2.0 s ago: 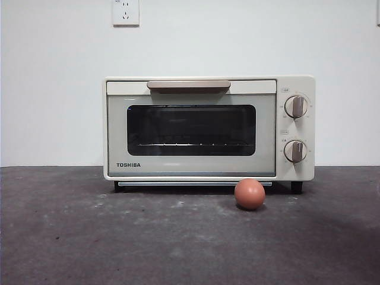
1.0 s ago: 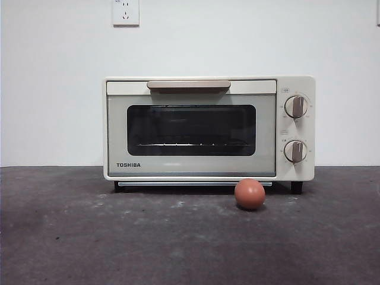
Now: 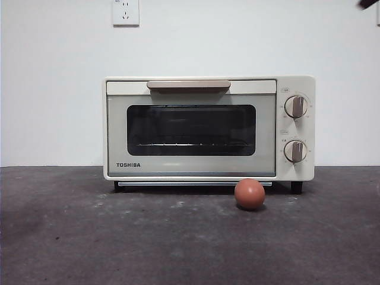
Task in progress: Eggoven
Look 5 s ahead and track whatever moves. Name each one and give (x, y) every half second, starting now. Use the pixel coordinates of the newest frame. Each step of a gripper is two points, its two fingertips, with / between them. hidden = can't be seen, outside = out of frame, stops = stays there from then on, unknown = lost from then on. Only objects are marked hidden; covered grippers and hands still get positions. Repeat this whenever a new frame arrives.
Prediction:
brown egg: (250, 194) (250, 194) (250, 194) (250, 194) (254, 177) (276, 107) (319, 2) hidden hidden hidden hidden
oven door with glass window: (191, 128) (191, 128) (191, 128) (191, 128) (191, 128) (191, 128) (191, 128) (191, 128) (191, 128) (191, 130) (190, 144)
left gripper: outside outside outside outside outside outside (139, 43)/(142, 38) (167, 68)/(170, 63) (178, 83)/(181, 79) (190, 88)/(194, 84) (215, 112)/(220, 108)
right gripper: (324, 0)/(360, 7) (253, 116)/(290, 132) (227, 170)/(265, 176) (228, 196)/(265, 198) (234, 185)/(268, 182) (253, 112)/(287, 113) (293, 0)/(324, 15) outside outside outside outside

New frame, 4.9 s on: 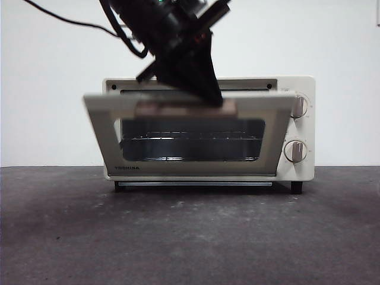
brown egg: hidden hidden (260, 58) (224, 113) (225, 133) (222, 138) stops
oven door with glass window: (191, 134) (189, 182) (189, 187) stops
left gripper: (217, 107)/(223, 103) (205, 130)/(211, 126) outside outside outside outside outside outside outside (37, 87)/(42, 81) (56, 176)/(59, 170)
right gripper: outside outside (236, 63)/(274, 69) (205, 116)/(237, 119) (209, 135)/(237, 137) (205, 140)/(234, 143) (204, 139)/(233, 144) (205, 133)/(235, 139) (210, 107)/(237, 115) outside outside

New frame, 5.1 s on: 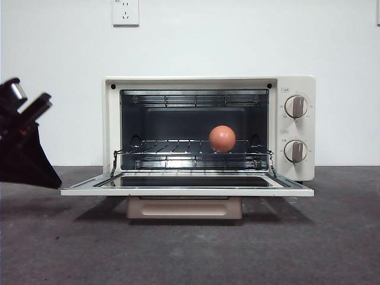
brown egg: (223, 139) (223, 138) (220, 127) (220, 134) stops
oven door with glass window: (189, 187) (189, 185) (191, 129) stops
left gripper: (58, 188)/(62, 182) (88, 203)/(91, 197) (119, 126)/(120, 121) (117, 92)/(118, 87) (72, 43)/(75, 37) outside outside outside outside outside outside

